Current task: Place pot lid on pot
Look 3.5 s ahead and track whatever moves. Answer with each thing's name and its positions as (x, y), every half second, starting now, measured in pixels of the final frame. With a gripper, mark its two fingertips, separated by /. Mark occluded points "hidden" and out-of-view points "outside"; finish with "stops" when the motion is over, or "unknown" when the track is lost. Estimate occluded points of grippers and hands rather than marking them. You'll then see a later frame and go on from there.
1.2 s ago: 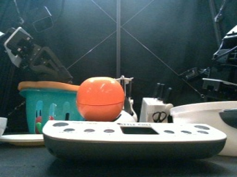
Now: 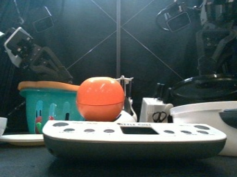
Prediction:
black pot lid with knob: (208, 89) (210, 96) (210, 100) (208, 98) (211, 101) stops
right gripper: (202, 75)/(211, 75) (203, 85)/(212, 86) (204, 94)/(213, 95) (203, 92)/(212, 92) (205, 96)/(213, 96) (205, 93)/(214, 93) (205, 91)/(214, 91) (218, 78)/(230, 81)

